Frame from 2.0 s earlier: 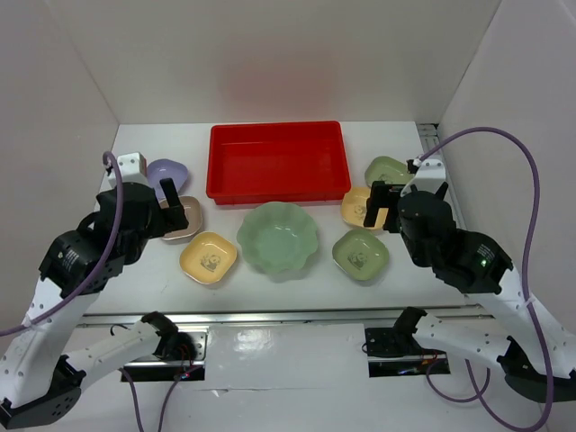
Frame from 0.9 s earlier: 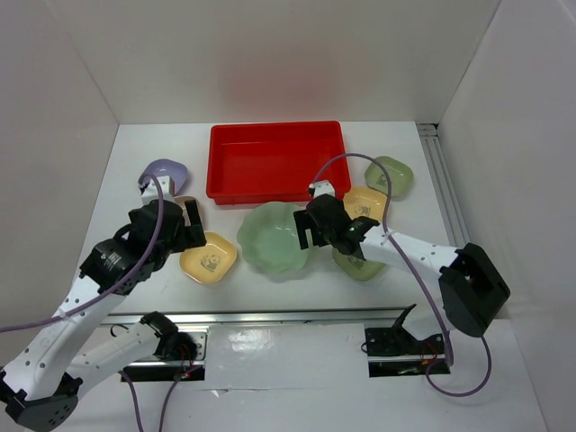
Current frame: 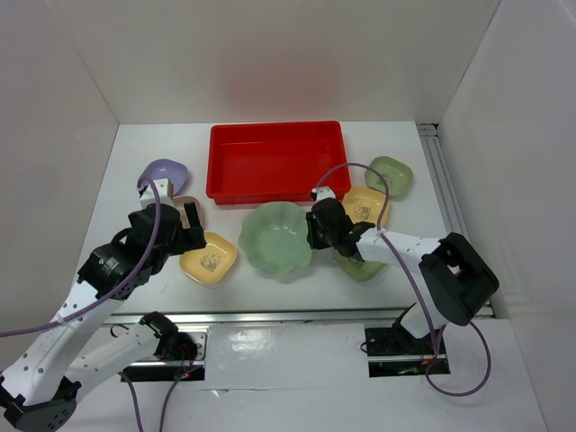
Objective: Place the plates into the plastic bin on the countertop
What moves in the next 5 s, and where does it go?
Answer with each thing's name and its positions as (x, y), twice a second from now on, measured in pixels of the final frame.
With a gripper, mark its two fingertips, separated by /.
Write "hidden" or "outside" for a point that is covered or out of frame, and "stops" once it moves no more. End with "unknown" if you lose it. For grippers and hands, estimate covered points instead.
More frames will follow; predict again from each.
large green scalloped plate: (277, 238) (285, 237) (281, 215) (279, 168) (284, 145) (278, 146) (281, 153) stops
robot's left gripper: (167, 234)/(201, 229) (169, 234)/(202, 228) (172, 233)/(206, 228) (176, 235)/(209, 231) (181, 235)/(214, 231) (181, 235)/(214, 231) (181, 235)/(214, 231) (204, 235)/(235, 233) (287, 242)/(313, 247) (315, 239)/(338, 249) (322, 244)/(342, 254)
robot's right gripper: (310, 239)/(315, 237) (319, 236)/(321, 236) (317, 217)/(318, 217) (299, 144)/(300, 144) (311, 151)/(311, 151) (305, 151)/(308, 152) (298, 150)/(318, 156) (309, 119)/(336, 123) (332, 132)/(365, 134) (328, 152)/(362, 150) (330, 154)/(365, 152)

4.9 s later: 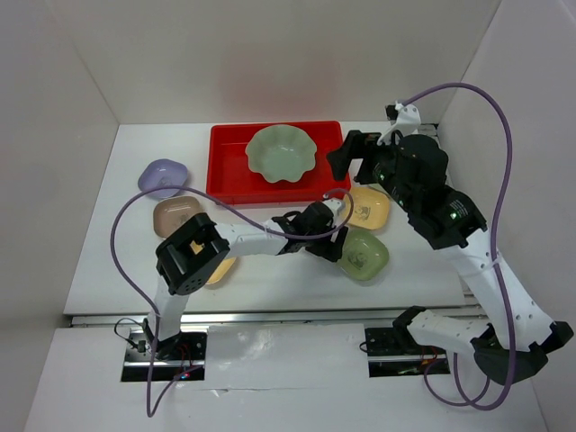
green square plate: (361, 255) (364, 262) (352, 270) (307, 183) (285, 147) (286, 141) (285, 147) (283, 155) (282, 159) stops
robot's left gripper: (320, 245)/(341, 256) (336, 254)/(340, 256) (328, 256)/(328, 256) (279, 182)/(279, 182) (258, 153)/(258, 153) (263, 151)/(263, 151) (256, 149)/(276, 140) (248, 150)/(275, 138) (231, 195)/(262, 187) (208, 202)/(241, 197) (196, 204)/(230, 199)
robot's right gripper: (329, 154)/(363, 152) (338, 153)/(373, 152) (351, 145)/(387, 146) (385, 133)/(421, 135) (383, 136)/(419, 137) (376, 141)/(412, 141) (373, 143)/(410, 141) (357, 152)/(395, 154) (370, 199)/(398, 207) (371, 216)/(396, 225) (388, 219)/(388, 219)

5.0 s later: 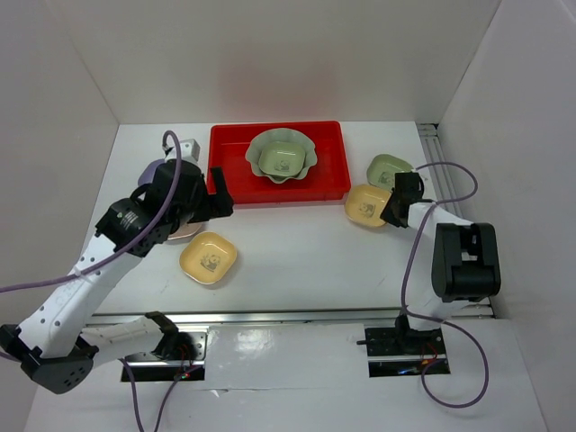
yellow square plate: (369, 205) (367, 202) (343, 175) (299, 145) (282, 146) (281, 154) stops
yellow square plate: (208, 257) (208, 257) (208, 257) (208, 257) (208, 257) (208, 257) (208, 257) (214, 255) (228, 253) (255, 243) (272, 178)
robot's left gripper: (198, 205)/(231, 200) (184, 200)/(217, 193) (187, 202)/(220, 195) (175, 229)/(204, 216) (156, 248)/(182, 229) (159, 253)/(184, 234) (168, 257)/(189, 243) (183, 269)/(198, 262) (196, 265)/(196, 265) (226, 249)/(226, 249) (244, 172)/(244, 172)
robot's right gripper: (388, 220)/(388, 220) (381, 228)/(381, 228) (380, 198)/(380, 198) (319, 155)/(319, 155) (299, 152)/(299, 152) (290, 157)/(307, 161) (274, 130)/(302, 135) (286, 113)/(316, 118) (302, 116)/(331, 121) (313, 105)/(342, 111) (353, 88)/(385, 98)

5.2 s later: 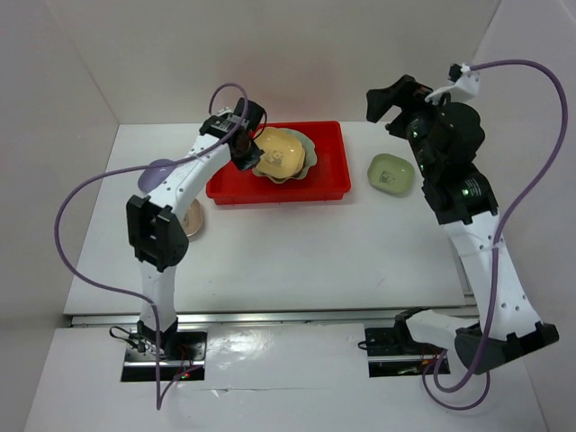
yellow square plate: (279, 152) (281, 151) (282, 138) (282, 155) stops
brown square plate: (177, 218) (177, 218) hidden (177, 218) (177, 218) (177, 218) (177, 218) (181, 220) (184, 243) (251, 149) (277, 142)
robot's left gripper: (253, 166)/(253, 166) (263, 169)/(263, 169) (267, 153)/(270, 150) (250, 157)/(269, 137) (104, 186)/(123, 156) (107, 231)/(129, 201) (117, 244)/(140, 216) (119, 245)/(142, 217) (114, 240)/(137, 211) (129, 232)/(152, 206) (144, 228)/(167, 206)
robot's right gripper: (371, 91)/(403, 104) (368, 122)/(399, 134) (364, 129)/(394, 141) (349, 136)/(378, 145) (246, 203)/(274, 195) (190, 224)/(216, 214) (189, 218)/(209, 213) (204, 217)/(204, 217) (206, 233)/(206, 233) (265, 143)/(265, 143) (302, 146)/(302, 146)

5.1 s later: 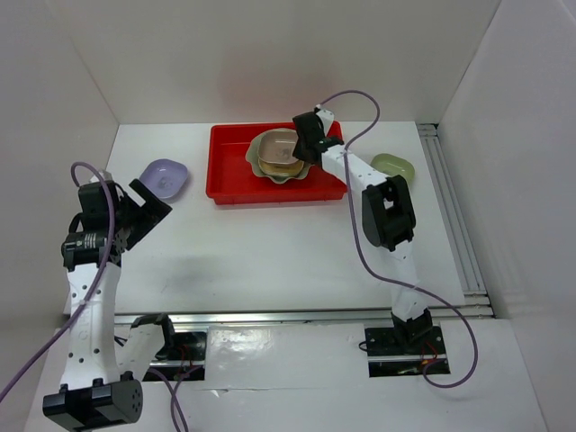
green square plate: (391, 174) (391, 174) (391, 174) (391, 174) (391, 177) (392, 171) (368, 135) (318, 124) (284, 135) (277, 144) (281, 149)
robot's left gripper: (146, 229)/(169, 207) (147, 231)/(171, 210) (159, 230)/(181, 210) (163, 224)/(185, 204) (166, 226)/(188, 206) stops
robot's right gripper: (302, 154)/(302, 154) (286, 149)/(307, 155) (321, 126)/(351, 135) (401, 177)/(427, 190) (405, 194)/(421, 203) (413, 190)/(413, 190) (406, 140)/(406, 140) (316, 119)/(316, 119) (311, 137)/(311, 137) (297, 133)/(297, 133) (300, 134)/(308, 131)

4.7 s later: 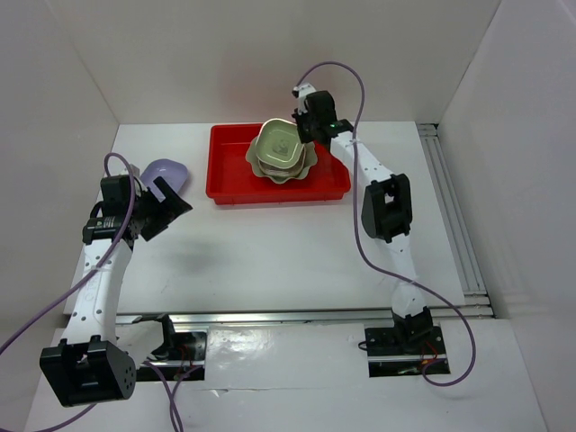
purple square plate: (163, 178) (163, 178) (163, 178) (163, 178) (165, 181) (166, 182) (171, 172) (190, 97) (259, 118) (281, 132) (282, 149)
robot's left gripper: (167, 224)/(190, 206) (168, 224)/(190, 206) (159, 227)/(180, 206) (153, 205)/(167, 181) (155, 217)/(164, 193) (154, 209)/(160, 196) (159, 189)/(159, 189) (175, 114)/(175, 114) (253, 135)/(253, 135) (264, 138)/(264, 138) (251, 144)/(273, 143)
robot's right gripper: (301, 134)/(301, 134) (294, 135)/(313, 127) (281, 124)/(310, 115) (260, 200)/(287, 185) (262, 219)/(288, 202) (260, 222)/(286, 205) (264, 217)/(291, 201) (274, 209)/(304, 194) (300, 204)/(329, 189) (301, 207)/(331, 192) (296, 210)/(326, 195)

